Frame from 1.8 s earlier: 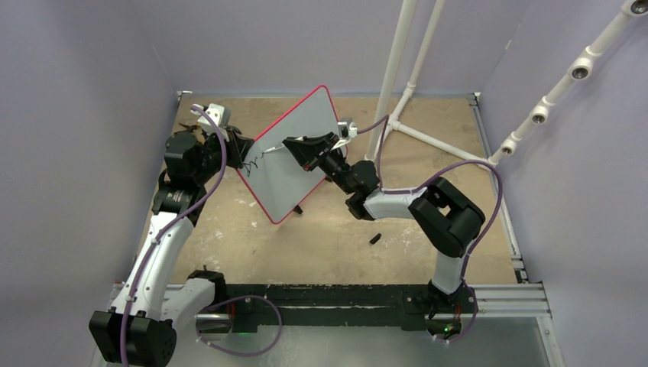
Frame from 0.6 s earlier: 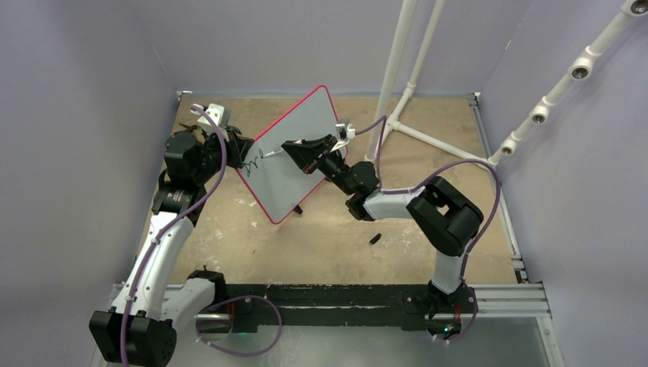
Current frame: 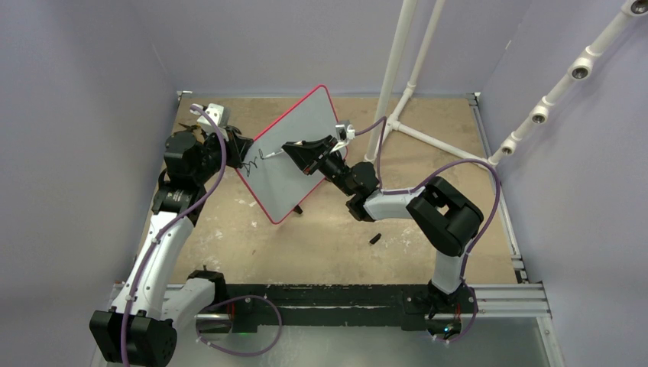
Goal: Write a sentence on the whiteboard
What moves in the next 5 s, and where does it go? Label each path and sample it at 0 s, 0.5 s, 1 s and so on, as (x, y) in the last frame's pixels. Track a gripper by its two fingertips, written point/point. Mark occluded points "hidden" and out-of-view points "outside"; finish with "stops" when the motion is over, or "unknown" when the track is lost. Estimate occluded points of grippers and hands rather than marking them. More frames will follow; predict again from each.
white marker: (282, 150) (283, 150) (286, 150) (293, 145) (292, 139) (290, 140) (288, 142) (289, 147) (289, 148) (289, 144) (289, 141)
robot's right gripper: (285, 143)/(285, 143) (285, 144)/(286, 143) (289, 143)/(290, 142) (296, 137)/(297, 137) (293, 133)/(294, 133) (291, 131)/(292, 130) (289, 136)/(290, 135) (291, 141)/(291, 141) (291, 140)/(291, 140) (291, 137)/(291, 136) (292, 133)/(292, 133)

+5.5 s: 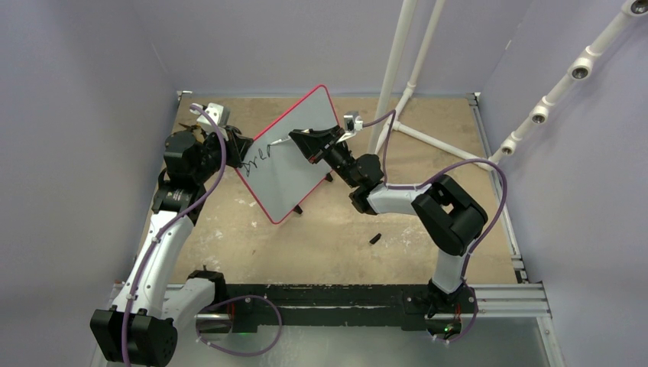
white marker: (290, 137) (292, 143) (296, 144) (310, 135) (342, 135) (344, 153) (341, 156) (328, 153) (304, 140) (299, 137) (298, 139)
robot's left gripper: (251, 138)/(252, 139) (251, 138)/(252, 139) (251, 138)/(252, 139) (248, 134)/(257, 136) (263, 123)/(277, 127) (271, 124)/(283, 128) (281, 127)/(282, 128) (290, 132)/(291, 133) stops
robot's right gripper: (292, 131)/(293, 130) (294, 136)/(294, 136) (296, 138)/(297, 137) (321, 124)/(322, 124) (353, 129)/(353, 128) (346, 147)/(346, 146) (342, 150)/(343, 149) (327, 149)/(327, 148) (305, 133)/(305, 132) (300, 132)/(300, 131) (299, 132)/(299, 132)

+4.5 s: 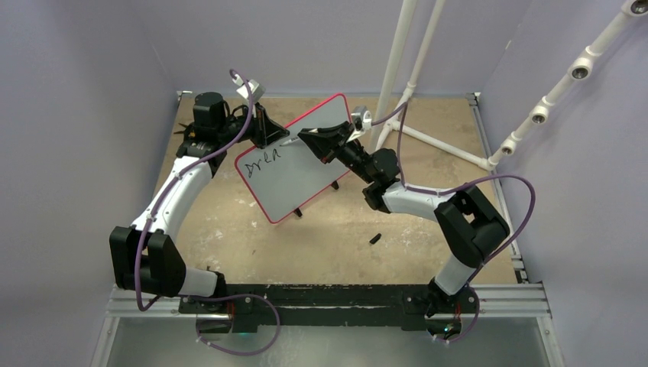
white marker: (299, 137) (298, 139) (298, 145) (299, 140) (300, 139) (302, 140) (303, 140) (304, 138) (308, 145) (311, 141) (314, 132)
robot's right gripper: (300, 131)/(301, 131) (299, 132)/(299, 132) (299, 138)/(300, 137) (301, 134)/(301, 133) (303, 131)/(303, 130) (306, 140)/(307, 139) (305, 132)/(306, 132) (307, 130)/(308, 129) (311, 139)/(312, 138) (316, 131)/(317, 130) (317, 126)/(318, 126)

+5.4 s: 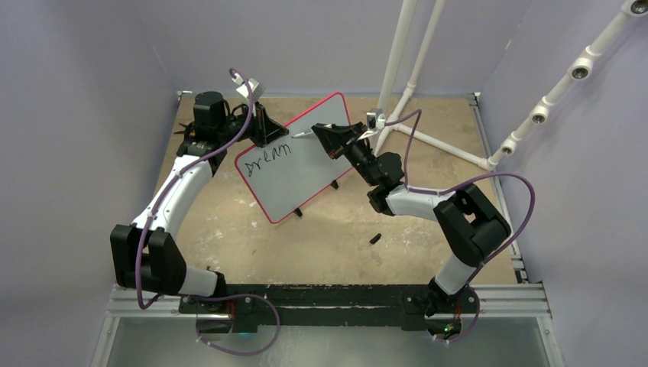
white marker: (312, 131) (311, 132) (311, 134) (314, 140) (317, 142) (315, 147) (322, 145) (345, 141) (350, 142) (339, 128) (327, 120)
robot's left gripper: (289, 131)/(289, 132) (289, 131)/(289, 131) (289, 130)/(289, 131) (289, 130)/(289, 131) (289, 130)/(289, 131) (289, 130)/(289, 131) (289, 130)/(290, 131) (288, 124)/(295, 130) (294, 116)/(308, 124) (301, 116)/(307, 119) (304, 117)/(305, 117)
robot's right gripper: (314, 125)/(315, 124) (313, 126)/(314, 125) (313, 128)/(314, 127) (316, 133)/(316, 133) (320, 135)/(320, 135) (318, 140)/(319, 140) (318, 139)/(319, 139) (349, 134)/(350, 133) (353, 136)/(354, 135) (342, 121)/(343, 120) (329, 114)/(330, 113)

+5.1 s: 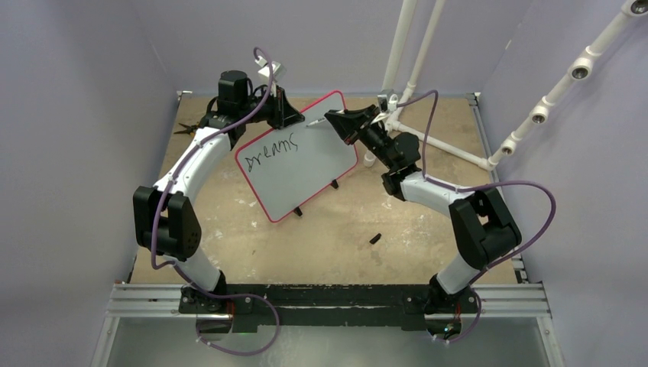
robot's right gripper: (327, 112)/(328, 111) (324, 111)/(325, 111) (322, 113)/(323, 112) (324, 122)/(324, 122) (324, 121)/(325, 120) (328, 119)/(329, 118) (327, 125)/(328, 124) (326, 126)/(327, 126) (331, 122)/(332, 122) stops

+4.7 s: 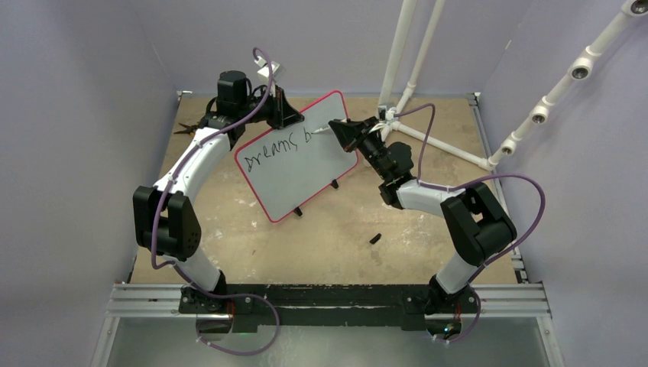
white marker: (329, 127) (330, 125) (331, 124) (329, 121) (329, 126) (330, 130) (336, 130) (347, 131) (349, 139) (333, 129) (333, 126)
robot's right gripper: (331, 120)/(332, 120) (333, 119)/(333, 119) (334, 117)/(335, 117) (331, 115)/(332, 115) (331, 120)/(332, 120) (333, 125)/(334, 124) (338, 123)/(339, 122) (354, 125)/(355, 124) (349, 134)/(350, 134) (334, 123)/(335, 122) (336, 119)/(337, 118)

